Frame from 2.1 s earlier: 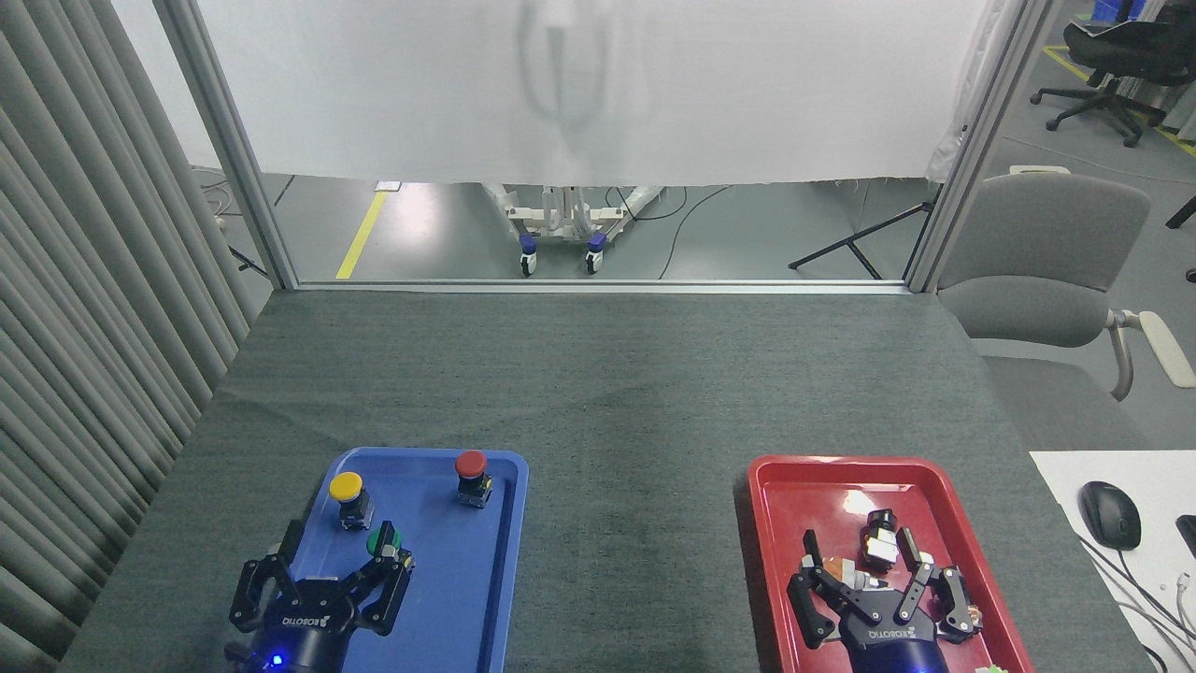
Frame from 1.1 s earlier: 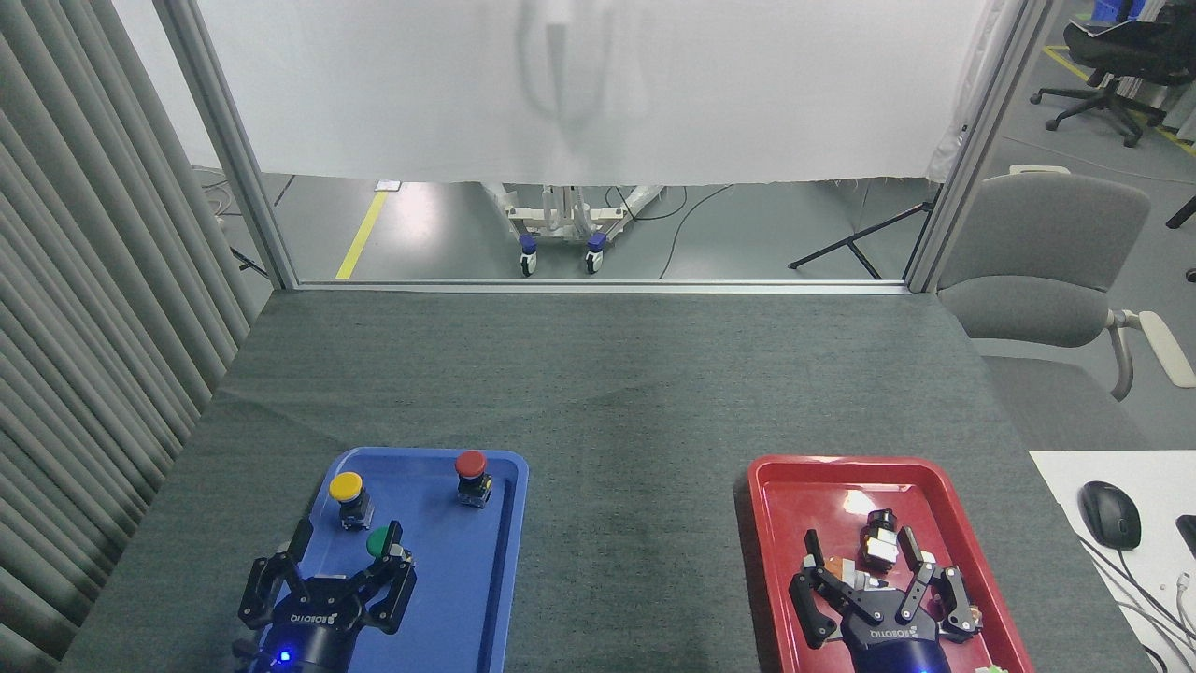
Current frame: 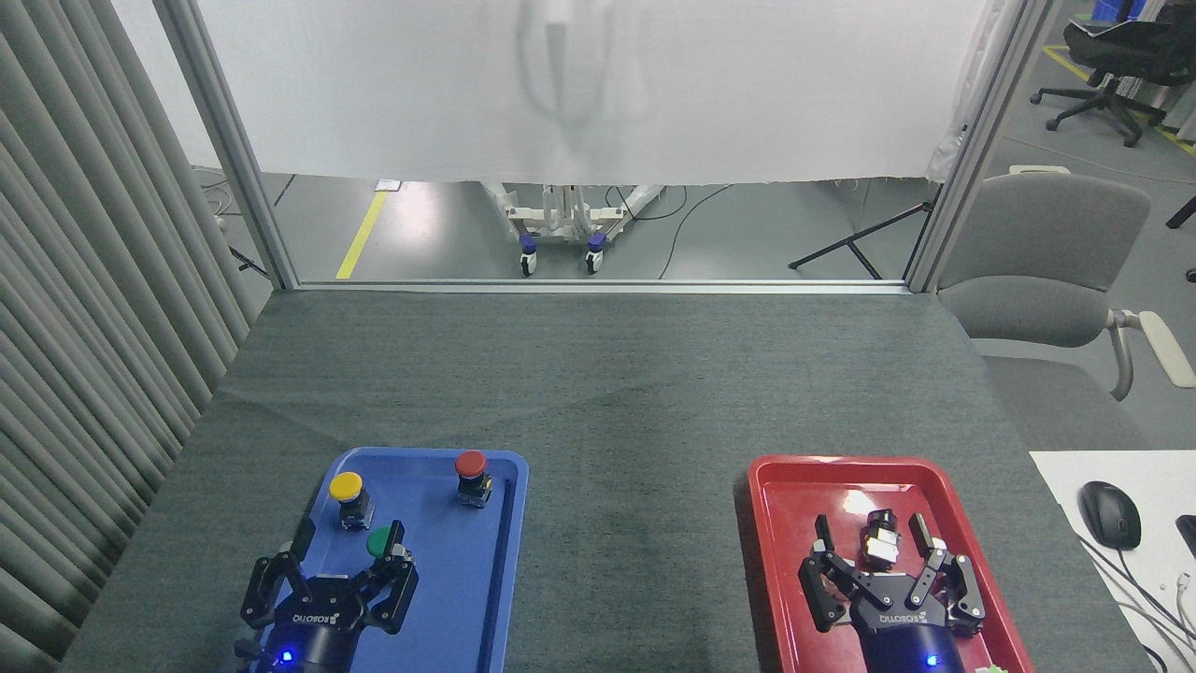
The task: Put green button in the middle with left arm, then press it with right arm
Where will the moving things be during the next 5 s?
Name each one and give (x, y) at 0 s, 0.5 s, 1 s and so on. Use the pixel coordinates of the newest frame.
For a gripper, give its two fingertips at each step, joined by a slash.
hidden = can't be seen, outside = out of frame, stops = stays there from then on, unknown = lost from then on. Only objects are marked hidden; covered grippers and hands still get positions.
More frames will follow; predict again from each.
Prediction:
robot's left gripper: (309, 515)/(391, 515) (311, 517)/(392, 518) (312, 518)/(393, 518) (312, 517)/(393, 518) (311, 517)/(393, 517) (312, 517)/(393, 517) (312, 516)/(393, 516) (314, 515)/(395, 516) (330, 516)/(410, 521) stops

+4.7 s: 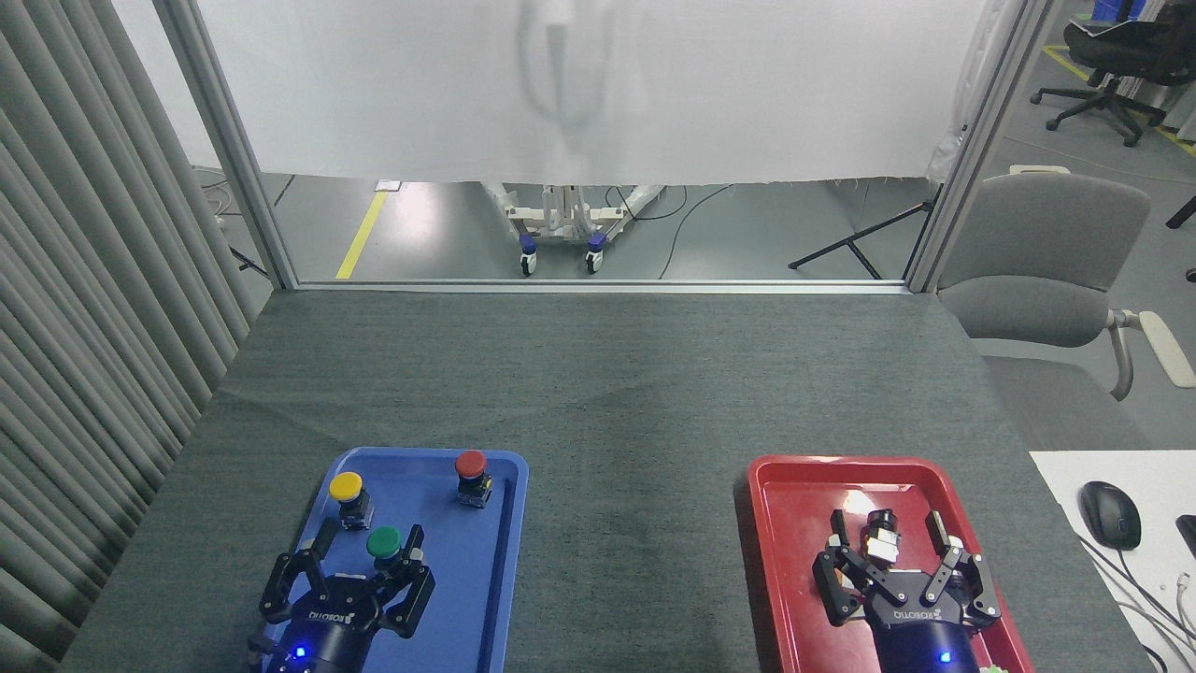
green push button: (389, 553) (389, 553) (389, 553) (389, 553) (376, 544) (552, 477) (633, 507) (632, 516) (632, 527) stops
robot's left gripper: (332, 514)/(412, 519) (333, 534)/(411, 538) (338, 561)/(412, 564) (351, 552)/(412, 554) (384, 542)/(384, 542) (565, 473)/(565, 473) (643, 509)/(643, 509) (616, 504)/(657, 530) (612, 499)/(669, 534) (380, 481)/(458, 487) (313, 504)/(396, 501)
robot's right gripper: (927, 510)/(838, 511) (926, 511)/(837, 511) (927, 510)/(838, 510) (926, 511)/(837, 510) (923, 505)/(835, 504) (906, 515)/(820, 513) (903, 516)/(817, 515) (884, 521)/(801, 521) (885, 528)/(800, 529) (802, 505)/(792, 506) (672, 494)/(672, 494)

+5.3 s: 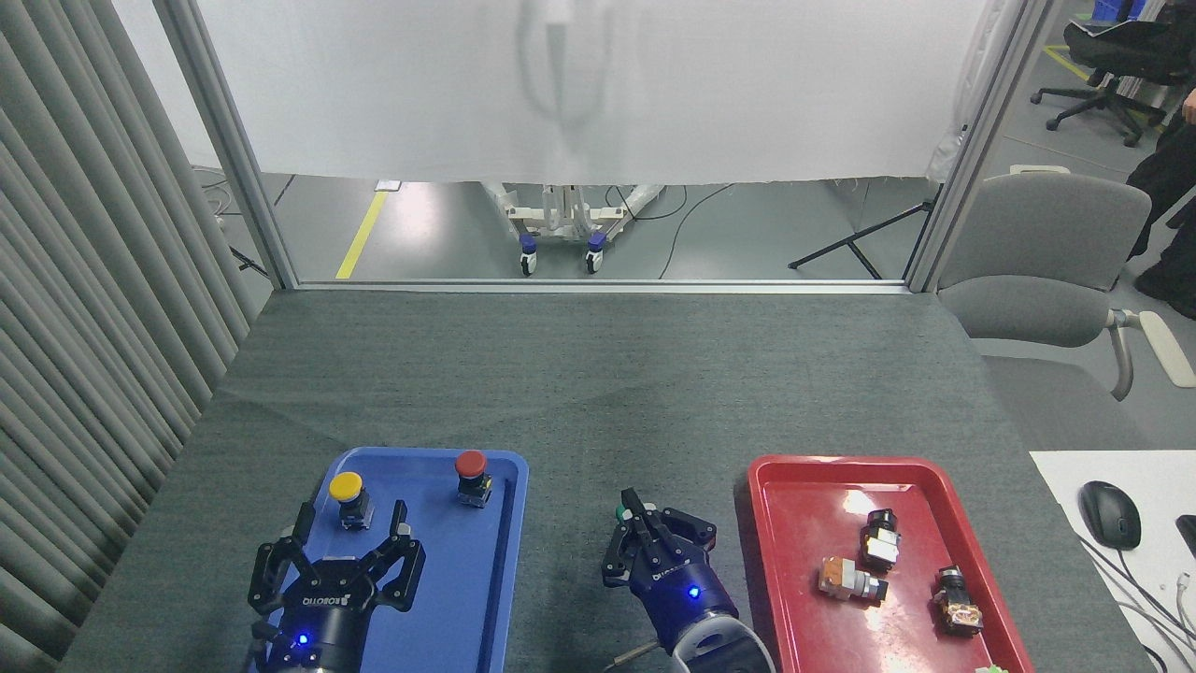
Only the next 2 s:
robot's left gripper: (307, 500)/(392, 496) (319, 486)/(404, 484) (344, 469)/(428, 472) (355, 471)/(437, 475) (369, 451)/(451, 459)
robot's right gripper: (628, 492)/(628, 492) (632, 500)/(632, 500) (631, 506)/(631, 506) (747, 460)/(671, 470) (916, 513)/(831, 508)

